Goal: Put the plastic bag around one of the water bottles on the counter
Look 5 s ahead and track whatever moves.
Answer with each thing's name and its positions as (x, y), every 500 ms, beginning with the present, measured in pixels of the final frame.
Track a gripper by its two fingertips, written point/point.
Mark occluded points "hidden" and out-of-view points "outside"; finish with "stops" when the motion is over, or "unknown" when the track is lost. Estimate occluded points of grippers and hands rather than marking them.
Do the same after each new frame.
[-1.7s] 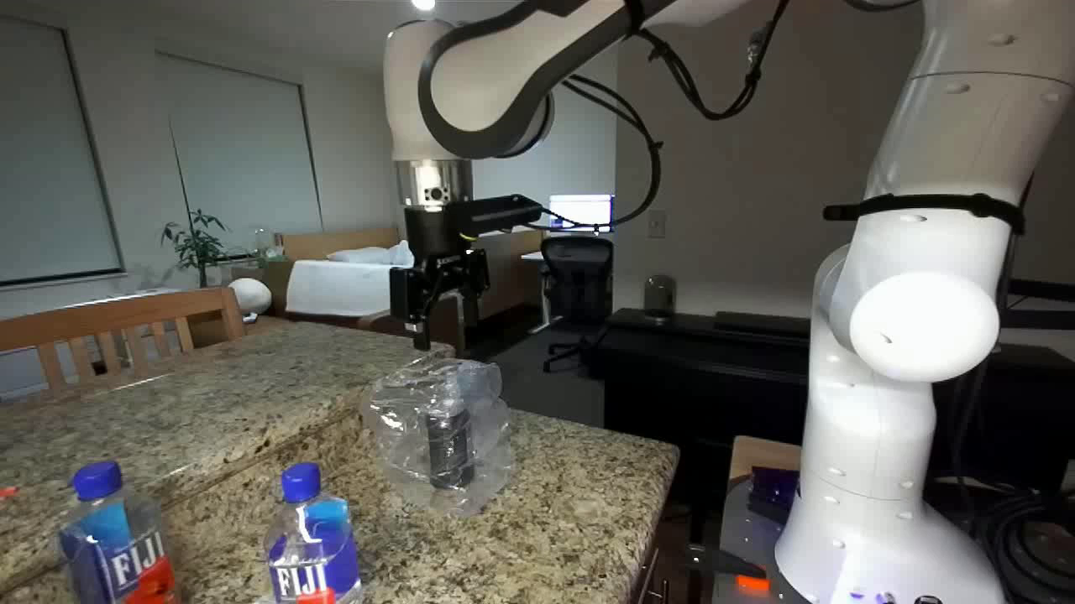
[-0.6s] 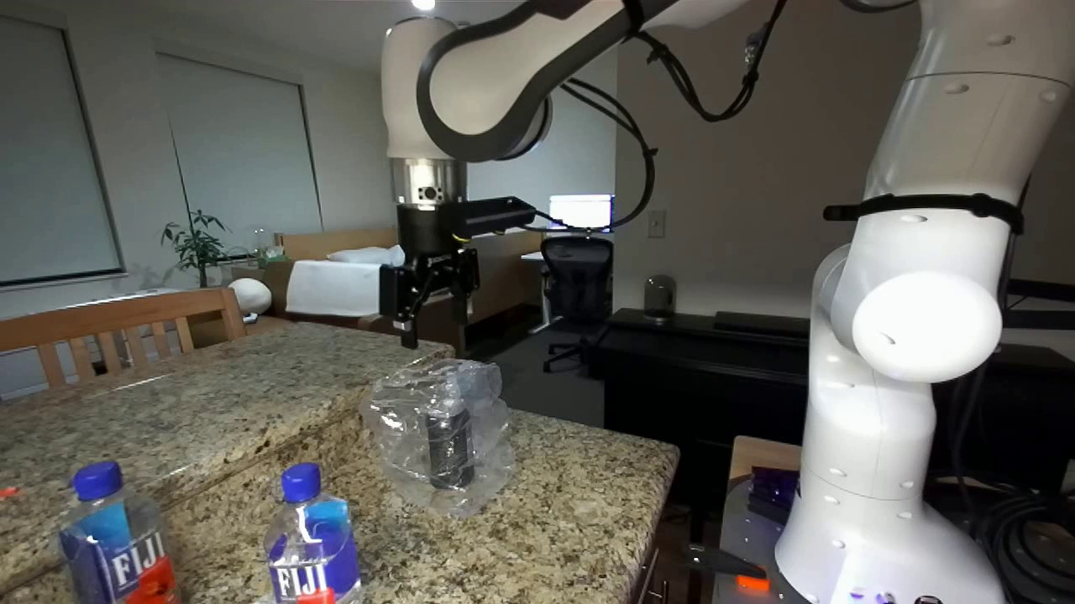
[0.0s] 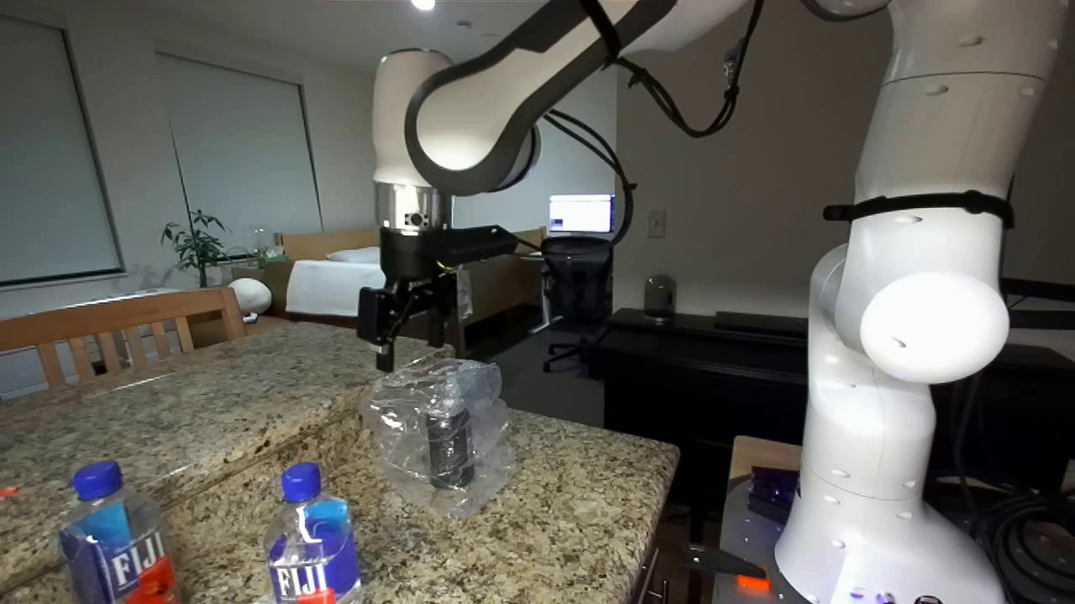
clear plastic bag: (440, 436) (440, 436) (440, 436) (441, 438) (441, 437) (441, 431) (442, 409) (437, 370) (412, 339) (369, 317) (344, 310)
gripper: (434, 347)/(387, 369) (430, 391)/(386, 413) (442, 428)/(403, 452) (441, 441)/(423, 454) (433, 446)/(429, 449) (426, 440)/(420, 442) (416, 405)/(410, 406) (398, 363)/(393, 364) (372, 324)/(367, 324) (342, 308)/(337, 308) (321, 299)/(316, 299)

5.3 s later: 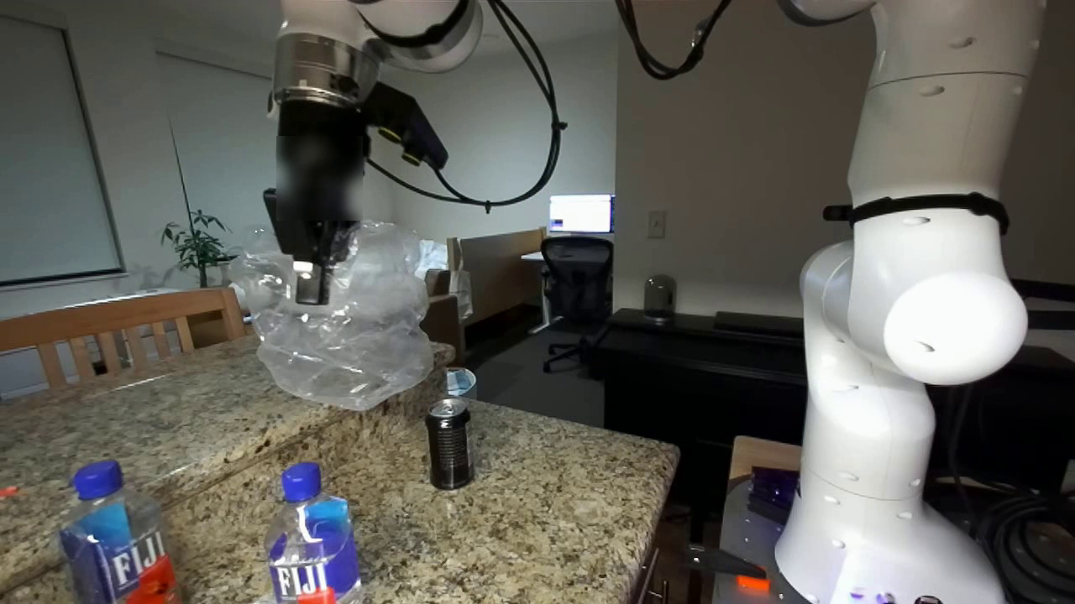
clear plastic bag: (338, 314) (329, 324) (291, 345) (231, 351) (168, 387) (167, 397) (182, 400) (236, 400) (279, 444) (294, 474) (298, 498)
gripper: (316, 305)/(311, 305) (315, 309)/(310, 309) (282, 342)/(277, 343) (226, 337)/(221, 338) (178, 383)/(172, 384) (218, 409)/(214, 410) (239, 375)/(235, 376) (282, 377)/(279, 376) (337, 440)/(335, 441) (353, 507)/(351, 510) (378, 549)/(376, 554)

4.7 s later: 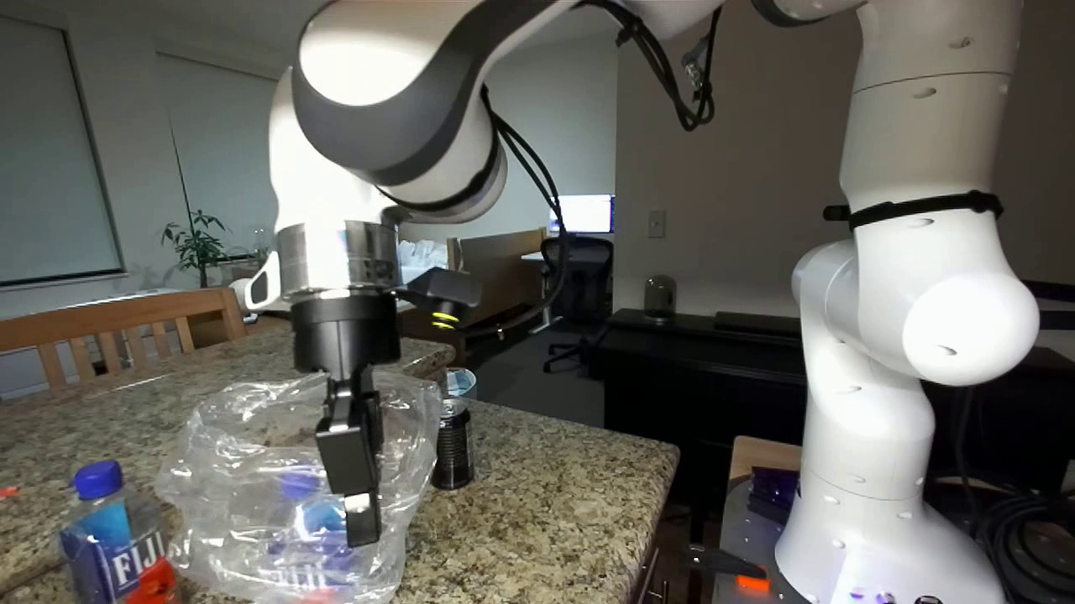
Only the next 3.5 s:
clear plastic bag: (301, 487) (296, 509) (294, 512) (293, 515) (293, 519) (297, 526) (300, 534) (302, 539)
gripper: (366, 536)/(365, 541) (360, 530)/(358, 534) (287, 501)/(284, 506) (265, 523)/(262, 528) (242, 504)/(225, 530) (254, 447)/(219, 485) (302, 400)/(271, 435) (364, 338)/(345, 354)

